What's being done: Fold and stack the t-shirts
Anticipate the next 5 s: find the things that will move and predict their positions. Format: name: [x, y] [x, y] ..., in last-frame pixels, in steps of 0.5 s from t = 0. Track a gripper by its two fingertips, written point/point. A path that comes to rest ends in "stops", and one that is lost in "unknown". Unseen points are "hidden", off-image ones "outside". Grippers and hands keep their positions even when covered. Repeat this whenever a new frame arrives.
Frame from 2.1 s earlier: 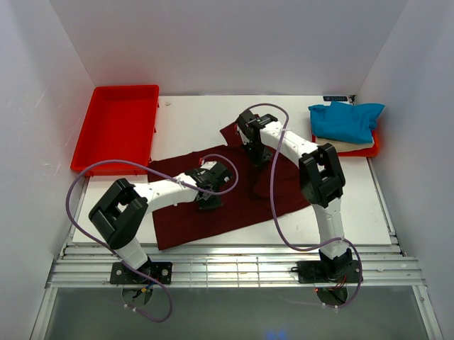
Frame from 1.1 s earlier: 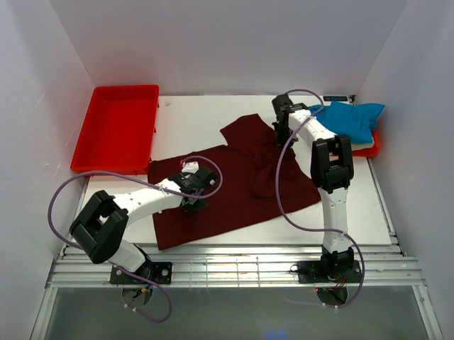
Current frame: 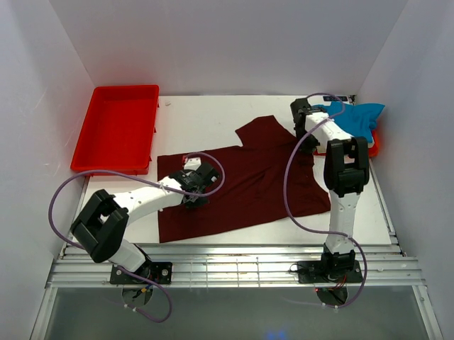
dark red t-shirt: [245, 183] [245, 183] [245, 183] [245, 185] [244, 187] [243, 189] [237, 193] stops
robot's left gripper: [197, 202]/[197, 202] [196, 198]/[196, 198] [185, 223]/[185, 223] [186, 224]/[186, 224] [185, 223]/[185, 223] [181, 226]/[181, 226] [174, 224]/[174, 224] [166, 156]/[185, 152] [157, 150]/[174, 148] [155, 157]/[171, 154] [156, 160]/[172, 156]
robot's right gripper: [310, 154]/[310, 154] [294, 175]/[295, 175] [301, 202]/[301, 202] [302, 206]/[302, 206] [299, 217]/[299, 217] [301, 226]/[301, 226] [300, 220]/[301, 220] [276, 137]/[287, 136] [280, 128]/[290, 128] [273, 128]/[284, 127] [271, 128]/[280, 128]

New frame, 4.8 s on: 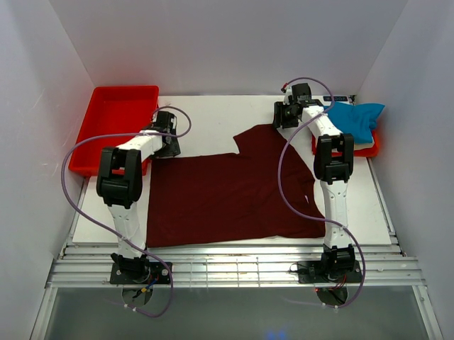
robot's left gripper: [156, 158]/[172, 155] [155, 160]/[170, 156] [157, 159]/[164, 157] [160, 155]/[160, 155] [156, 160]/[163, 158] [154, 162]/[162, 159] [152, 157]/[160, 154] [156, 162]/[164, 160] [158, 160]/[158, 160] stops
robot's right gripper: [272, 128]/[282, 128] [266, 129]/[273, 129] [267, 131]/[268, 131] [267, 132]/[268, 132] [265, 133]/[269, 132] [264, 134]/[268, 134] [261, 136]/[265, 136] [261, 137]/[264, 137] [265, 138]/[265, 138] [274, 131]/[274, 131] [280, 148]/[280, 148]

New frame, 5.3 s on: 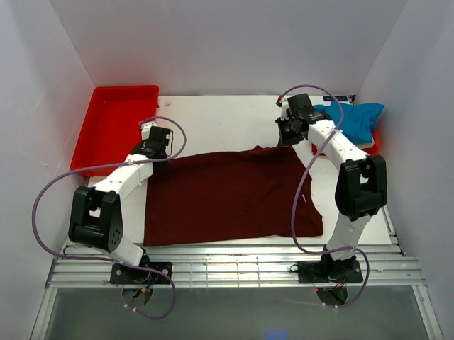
dark red t-shirt: [232, 196] [232, 202] [233, 207] [233, 210] stops
robot's left gripper: [156, 164]/[156, 164] [153, 174]/[153, 174] [151, 188]/[151, 188] [149, 199]/[157, 198] [152, 195]/[156, 195] [164, 195]/[164, 195] [167, 194]/[167, 194] [166, 195]/[166, 195] stops
robot's right gripper: [281, 145]/[281, 145] [287, 155]/[287, 155] [286, 180]/[287, 180] [293, 197]/[294, 196] [290, 190]/[297, 188] [264, 182]/[271, 180] [258, 182]/[264, 180] [264, 183]/[264, 183] [266, 196]/[267, 196] [267, 213]/[267, 213] [263, 224]/[266, 222]

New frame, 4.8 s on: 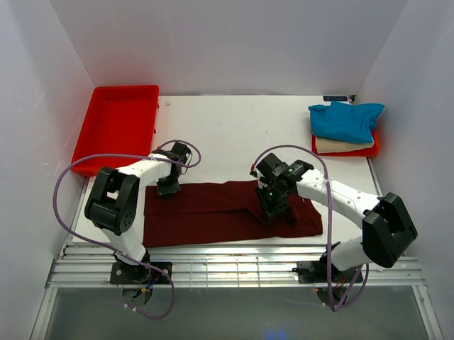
dark red t-shirt: [232, 212] [232, 211] [233, 211] [233, 210] [237, 206] [236, 194] [239, 184] [237, 180] stops
robot's left gripper: [164, 197]/[164, 197] [164, 197]/[164, 197] [164, 197]/[164, 197] [165, 198]/[165, 198] [166, 198]/[166, 198] [179, 212]/[179, 212] [206, 221]/[206, 221] [230, 217]/[230, 217] [236, 195]/[236, 195] [208, 206]/[208, 206] [214, 209]/[214, 209]
robot's right gripper: [264, 220]/[265, 220] [260, 208]/[266, 206] [287, 199]/[287, 199] [293, 200]/[293, 200] [297, 194]/[297, 194] [286, 155]/[286, 155] [267, 133]/[267, 133] [250, 125]/[251, 125] [248, 119]/[252, 120] [254, 102]/[255, 102] [252, 150]/[252, 150]

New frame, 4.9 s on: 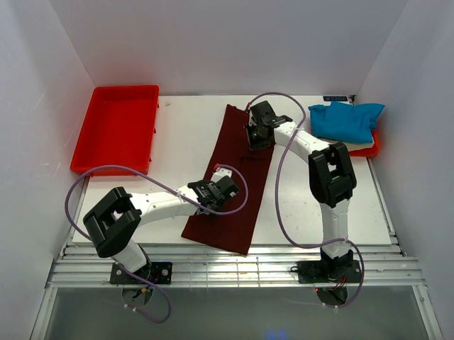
robot's left gripper: [212, 209]/[212, 209] [221, 211]/[221, 211] [238, 214]/[238, 214] [236, 207]/[238, 208] [210, 217]/[224, 221] [219, 218]/[232, 222] [256, 211]/[262, 215] [258, 215]/[262, 218] [257, 216]/[261, 219] [253, 220]/[257, 223] [253, 221]/[256, 223]
robot's right gripper: [251, 150]/[251, 150] [256, 157]/[256, 156] [251, 148]/[251, 148] [255, 142]/[261, 140] [270, 186]/[282, 182] [271, 190]/[284, 188] [259, 130]/[268, 129] [260, 127]/[268, 127] [258, 127]/[266, 128] [265, 122]/[269, 123] [263, 121]/[266, 122]

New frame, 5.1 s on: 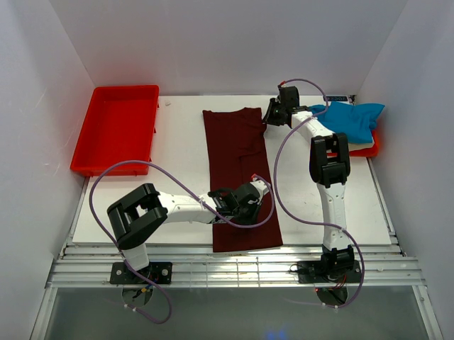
robot's left gripper: [253, 221]/[256, 223] [253, 221]/[256, 223] [253, 221]/[255, 222] [253, 221]/[255, 222] [253, 221]/[255, 222] [254, 221]/[256, 222] [254, 221]/[255, 222] [253, 221]/[255, 222] [253, 221]/[255, 222] [253, 191]/[262, 196] [203, 219]/[215, 220]
robot's right gripper: [264, 121]/[266, 122] [265, 123]/[267, 124] [266, 125]/[267, 125] [266, 116]/[266, 116] [260, 116]/[264, 117] [260, 120]/[265, 121] [264, 123]/[264, 123] [262, 111]/[263, 111] [257, 114]/[265, 116] [275, 99]/[284, 99] [269, 201]/[279, 199]

